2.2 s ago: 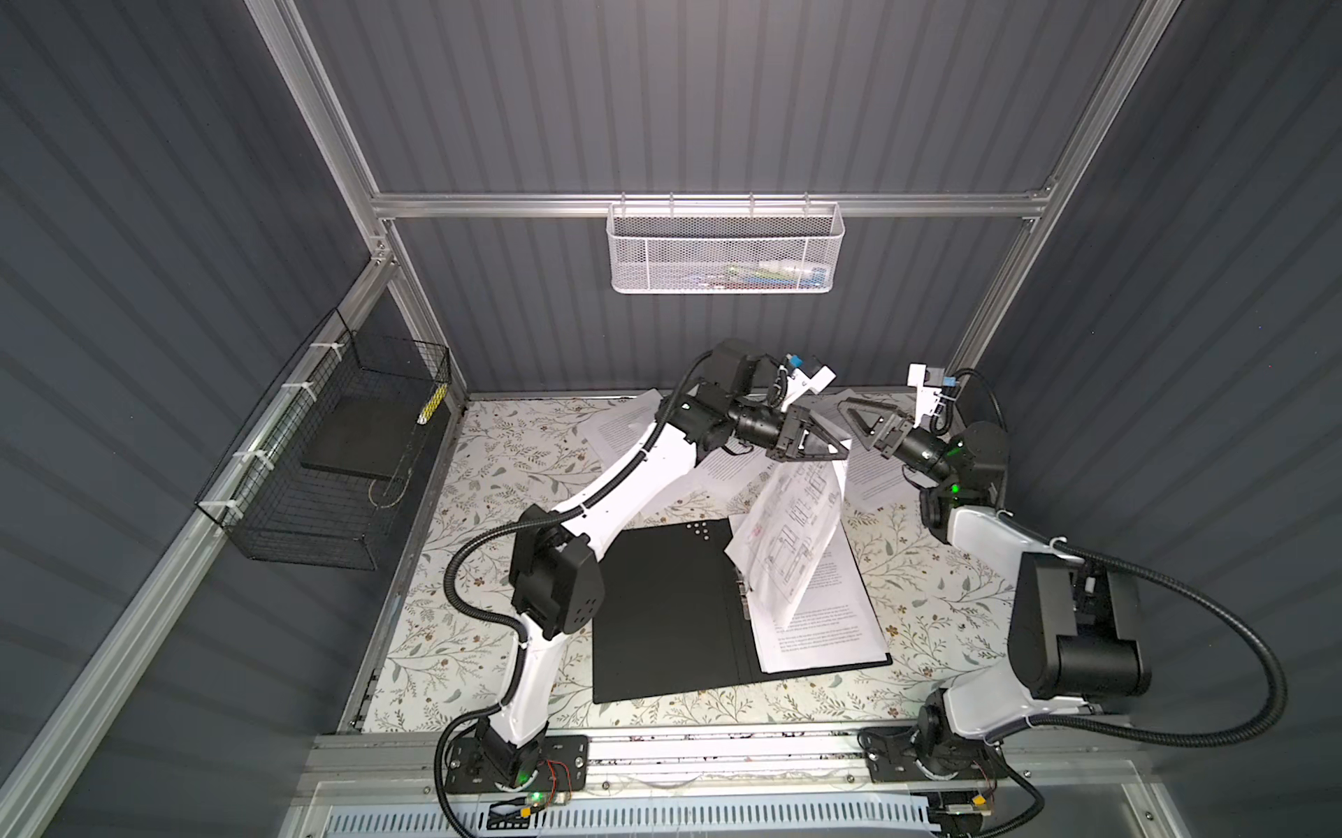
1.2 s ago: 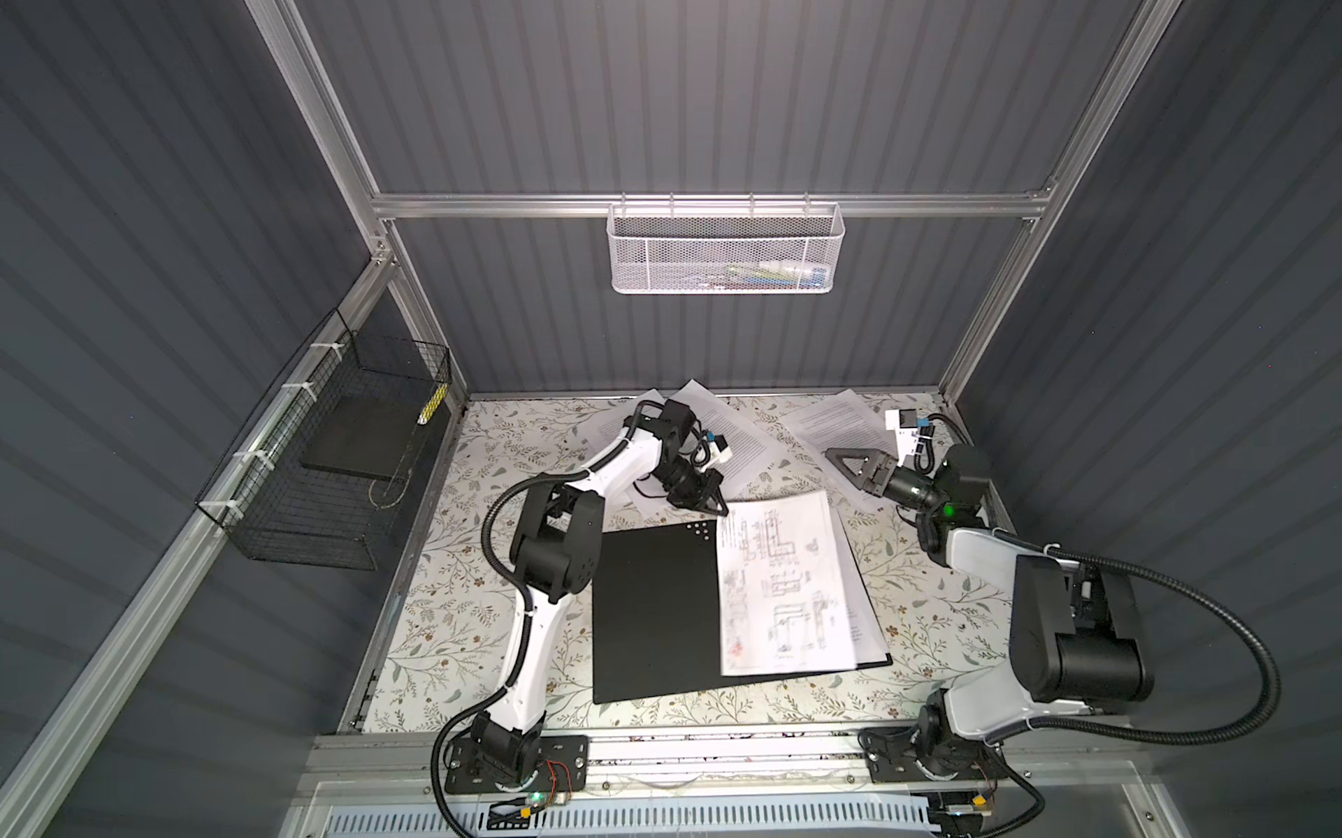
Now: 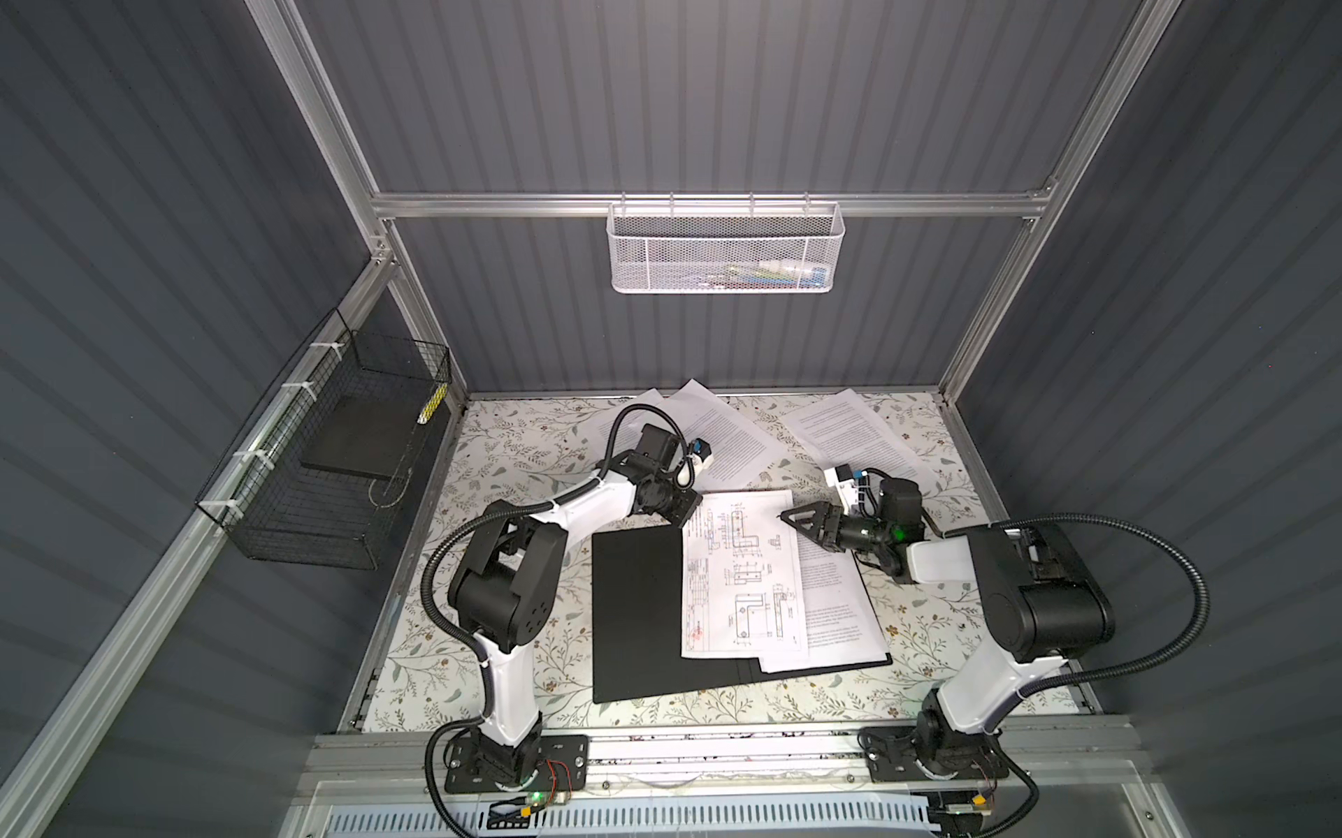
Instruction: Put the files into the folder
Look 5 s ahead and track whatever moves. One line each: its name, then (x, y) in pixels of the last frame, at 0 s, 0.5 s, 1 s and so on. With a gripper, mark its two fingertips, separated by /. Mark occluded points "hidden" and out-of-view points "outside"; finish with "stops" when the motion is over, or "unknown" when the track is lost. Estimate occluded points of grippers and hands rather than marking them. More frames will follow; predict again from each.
sheet with technical drawing: (742, 572) (740, 566) (742, 553) (789, 533) (810, 573) (811, 577) (809, 580) stops
robot's left gripper: (694, 506)/(695, 506) (690, 499)/(690, 499) (685, 490)/(694, 495) (655, 448)/(700, 468) (653, 463)/(698, 484) (658, 468)/(703, 489) (653, 496)/(699, 511) (645, 505)/(692, 518) (636, 523)/(683, 536) stops
robot's right gripper: (781, 517)/(792, 526) (775, 540)/(780, 545) (780, 529)/(780, 530) (818, 493)/(819, 493) (845, 533)/(846, 534) (836, 545)/(838, 545) (833, 544)/(835, 544) (831, 547)/(832, 548) (826, 552)/(827, 552) (832, 557)/(834, 558) (841, 557)/(843, 558)

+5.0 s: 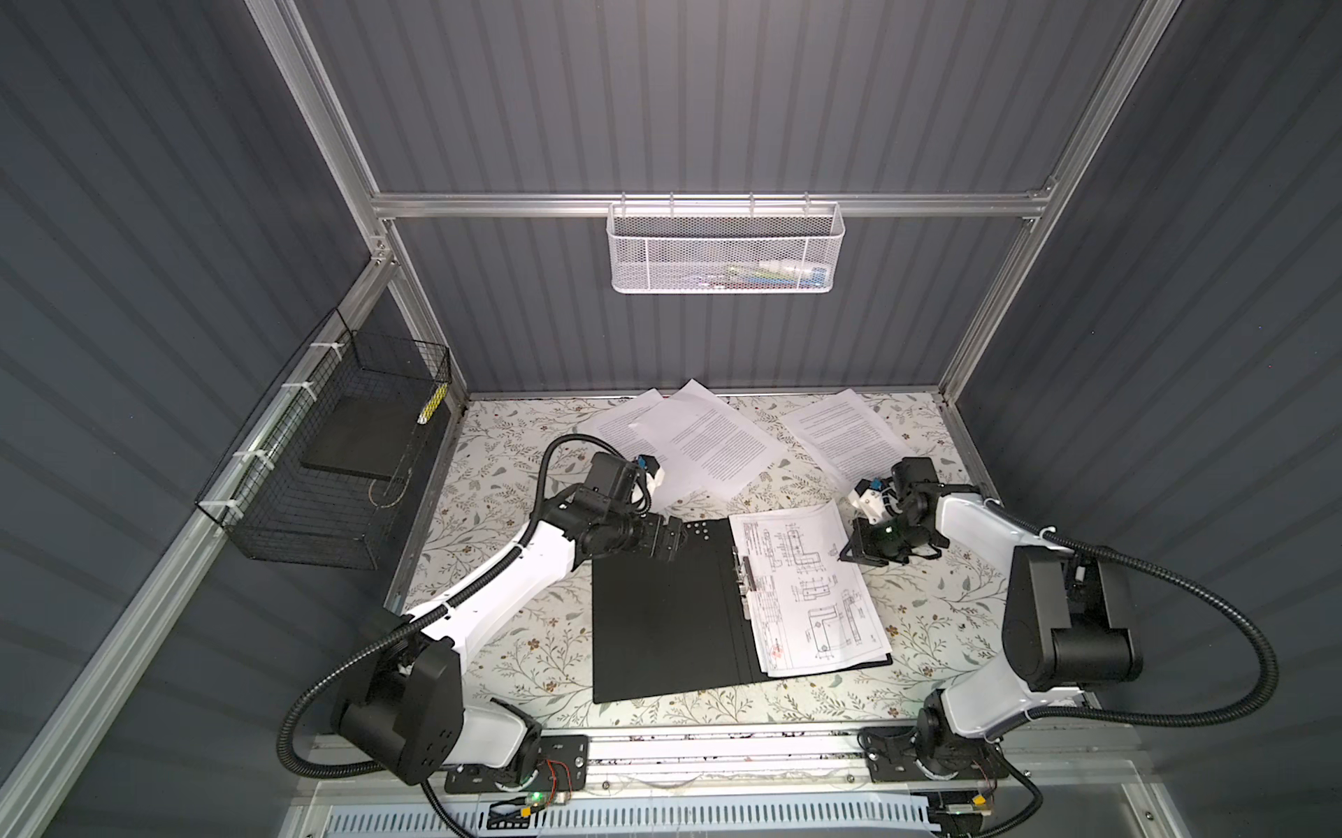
sheet with technical drawing: (809, 589) (809, 589) (809, 589) (809, 589) (809, 589) (798, 594) (767, 603) stops
black folder: (732, 603) (732, 603) (732, 603) (732, 603) (732, 603) (721, 607) (690, 614) stops
robot's left gripper: (639, 528)/(686, 540) (639, 528)/(686, 540) (641, 529)/(687, 541) (641, 529)/(687, 541) (645, 539)/(691, 547) (629, 530)/(677, 527) (603, 504)/(647, 487) (620, 501)/(657, 478) (614, 492)/(643, 469) (619, 477)/(644, 454) (615, 477)/(639, 452)
robot's right gripper: (841, 557)/(843, 558) (839, 556)/(840, 557) (835, 553)/(837, 553) (825, 545)/(855, 555) (830, 544)/(860, 561) (819, 545)/(848, 567) (795, 546)/(825, 570) (818, 483)/(851, 511) (800, 480)/(826, 505) (795, 488)/(819, 512) (792, 494)/(814, 519)

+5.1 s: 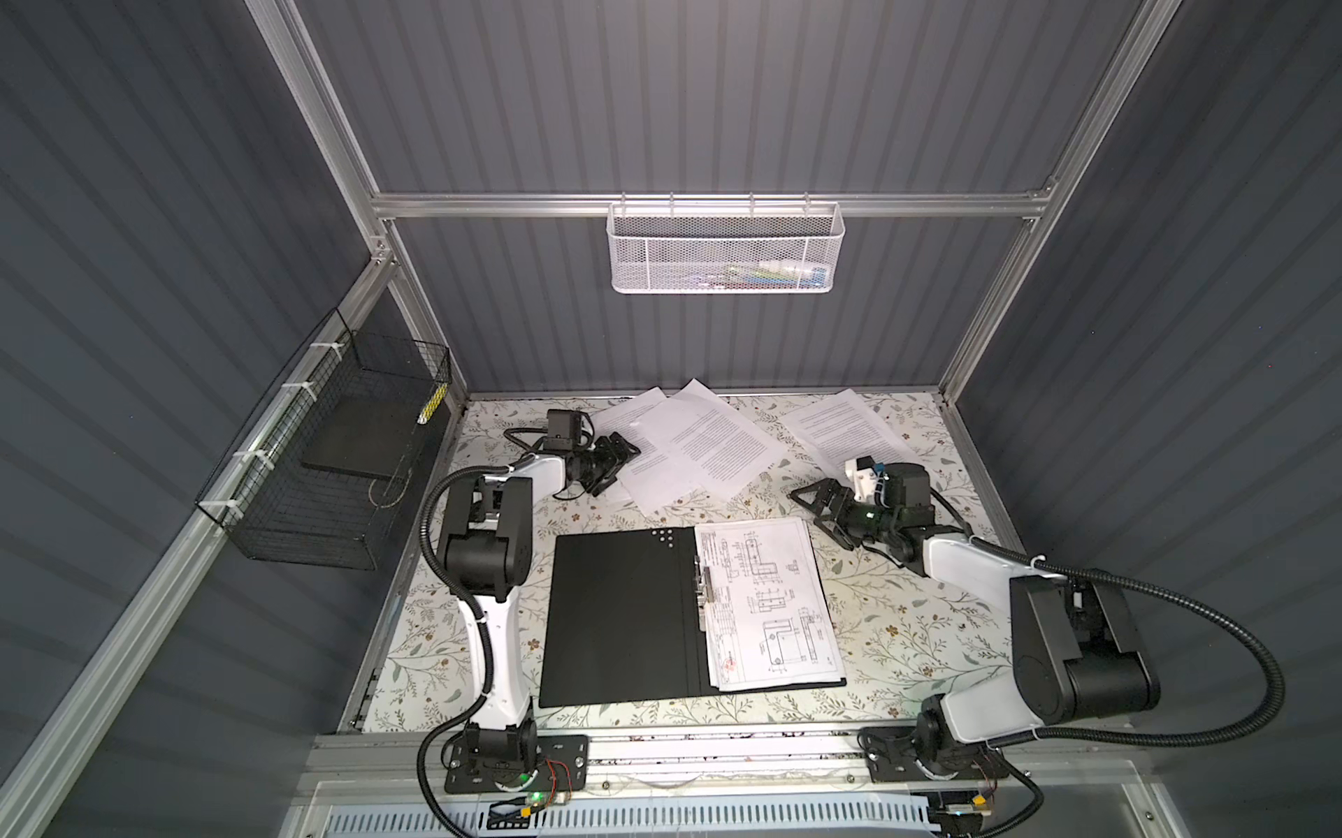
printed text sheet: (648, 448) (660, 443) (670, 439) (679, 436) (664, 422) (639, 404) (700, 406) (774, 404) (772, 400) (757, 411) (753, 420)
printed text sheet: (709, 440) (721, 435) stops
robot's left gripper: (615, 477)/(638, 452) (625, 467)/(638, 446) (638, 458)/(647, 438) (655, 449)/(661, 433) (652, 446)/(652, 445) (622, 394)/(623, 394) (711, 415)/(712, 414) (766, 402)/(766, 402) (757, 398)/(757, 398) (724, 409)/(724, 408) (707, 418)/(707, 418)
robot's right gripper: (792, 495)/(814, 520) (791, 495)/(811, 520) (788, 496)/(807, 523) (788, 497)/(806, 523) (807, 485)/(828, 506) (812, 475)/(833, 491) (809, 461)/(824, 471) (806, 452)/(816, 457) (804, 418)/(802, 417) stops

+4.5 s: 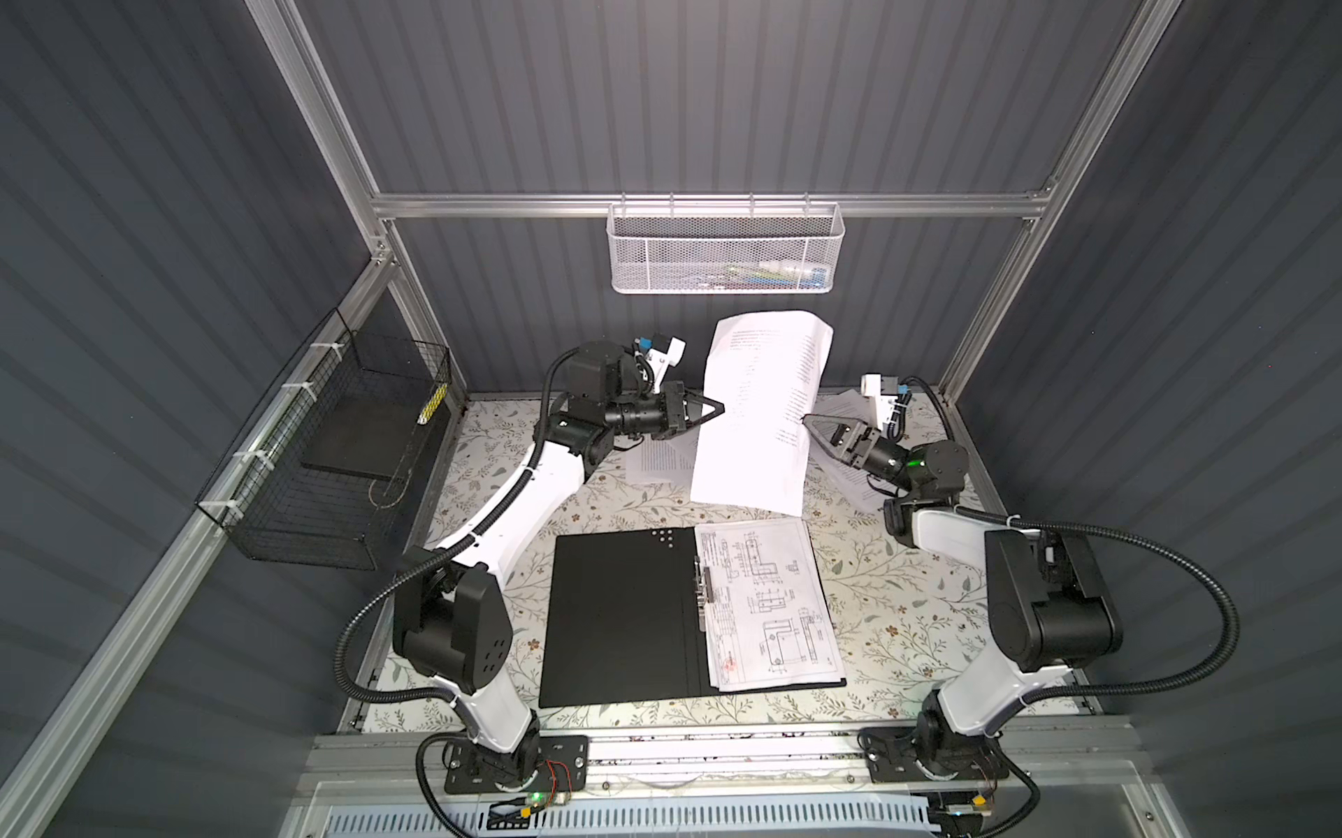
printed text sheet: (757, 411) (753, 420) (751, 415) (743, 427) (757, 488) (773, 553) (781, 597) (774, 597) stops
robot's left gripper: (723, 409)/(724, 408) (707, 418)/(707, 418) (704, 413)/(704, 413) (689, 425)/(698, 421) (652, 444)/(671, 440) (644, 463)/(665, 460) (642, 473)/(663, 472) (642, 475)/(664, 473) (635, 504)/(670, 498) (631, 529)/(668, 522) (631, 529)/(668, 522)
robot's right gripper: (803, 420)/(800, 419) (802, 423)/(799, 423) (797, 426)/(795, 426) (791, 435)/(791, 436) (799, 478)/(799, 479) (815, 557)/(816, 558) (818, 565)/(820, 566) (808, 574)/(810, 574) stops

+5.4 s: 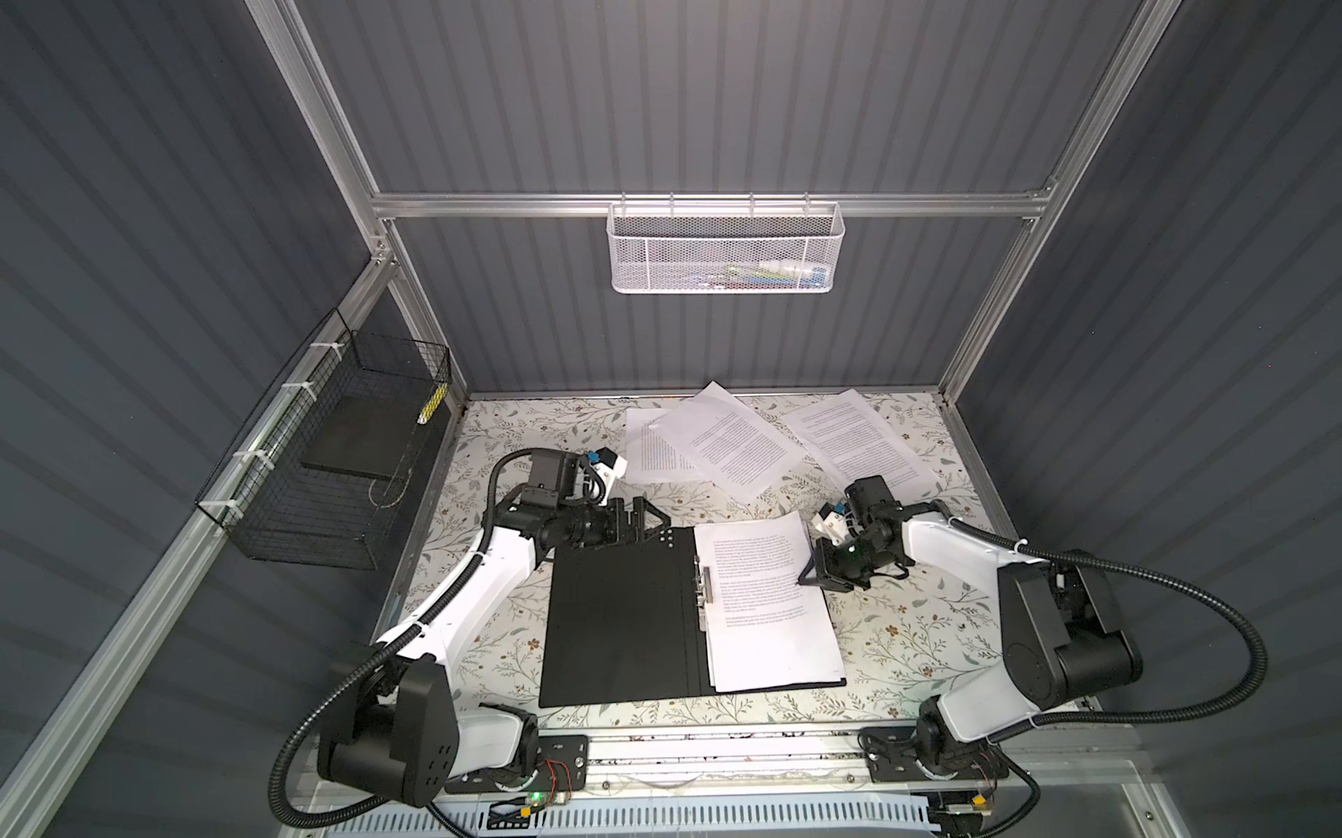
robot's left gripper: (632, 529)/(668, 522) (632, 529)/(668, 522) (632, 533)/(669, 525) (632, 533)/(669, 525) (632, 533)/(669, 525) (632, 535)/(669, 527) (632, 536)/(669, 527) (629, 536)/(667, 526) (655, 504)/(687, 480) (724, 502)/(747, 481) (734, 486)/(744, 470)
robot's right gripper: (799, 581)/(808, 584) (801, 577)/(830, 590) (802, 590)/(828, 607) (805, 587)/(831, 603) (801, 595)/(827, 611) (802, 594)/(829, 609) (795, 599)/(821, 613) (798, 588)/(831, 604) (815, 512)/(851, 537) (806, 502)/(836, 526) (819, 499)/(843, 525)

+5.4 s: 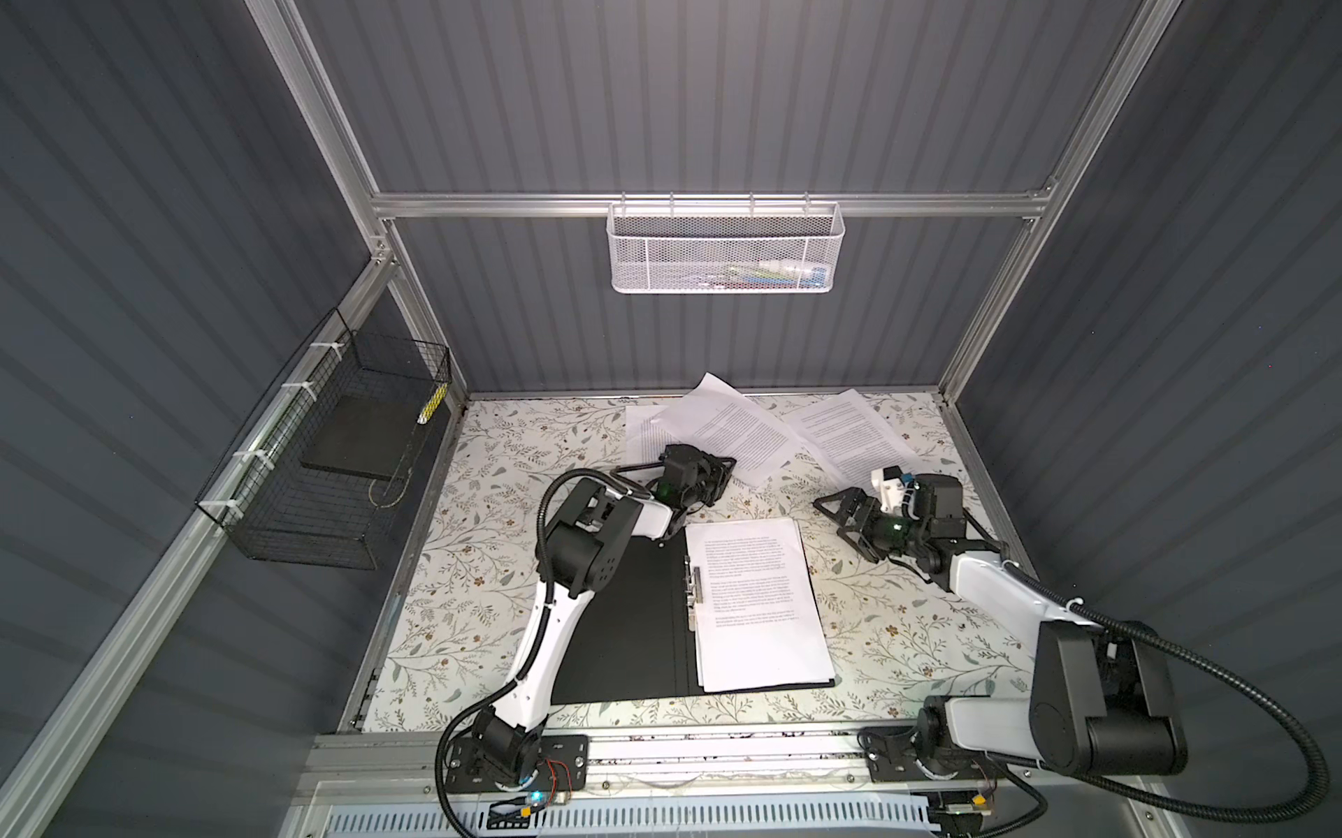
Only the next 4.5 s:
printed text sheet: (725, 432) (730, 429) (754, 392) (803, 401) (808, 430) (801, 443) (794, 457) (786, 478) (777, 530) (767, 582)
robot's left gripper: (732, 467)/(734, 460) (732, 460)/(732, 459) (757, 391)/(758, 391) (771, 420)/(772, 420) (774, 439)/(774, 439) (772, 445)/(772, 445) (757, 454)/(758, 454) (715, 474)/(730, 477) (662, 486)/(698, 497) (656, 510)/(699, 521)
robot's right gripper: (816, 503)/(837, 531) (822, 502)/(845, 528) (836, 474)/(855, 498) (863, 448)/(871, 471) (855, 441)/(853, 460) (850, 434)/(846, 444) (846, 438)/(846, 440) (833, 458)/(833, 459) (814, 560)/(814, 561) (808, 575)/(809, 576)

